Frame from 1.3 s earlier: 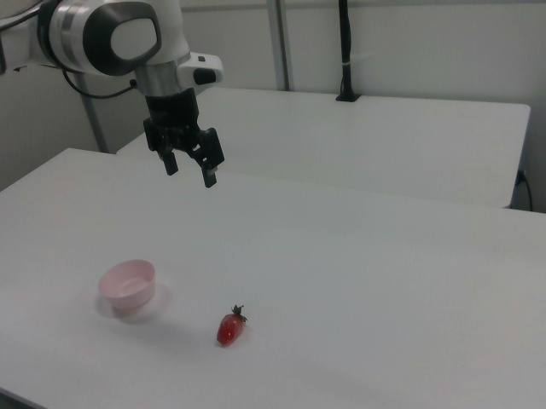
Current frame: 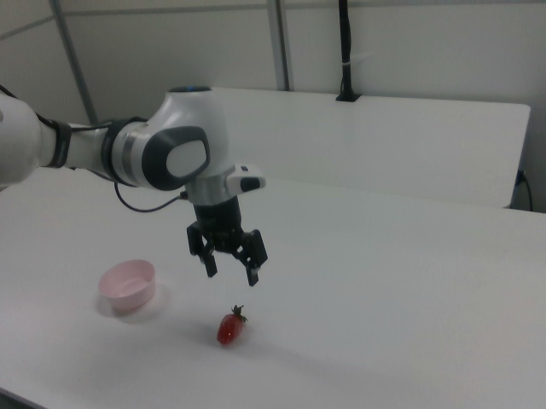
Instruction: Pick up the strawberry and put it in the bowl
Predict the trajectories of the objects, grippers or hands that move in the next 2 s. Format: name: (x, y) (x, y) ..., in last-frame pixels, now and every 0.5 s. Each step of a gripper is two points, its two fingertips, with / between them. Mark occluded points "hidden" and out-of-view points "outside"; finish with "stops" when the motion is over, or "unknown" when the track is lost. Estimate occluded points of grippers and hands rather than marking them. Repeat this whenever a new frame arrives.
red strawberry: (231, 327) (231, 327) (232, 325) (204, 302) (143, 256)
gripper: (253, 282)/(216, 275) (252, 322)/(217, 318) (246, 334)/(228, 332) (241, 303)/(225, 301) (159, 241)/(144, 239)

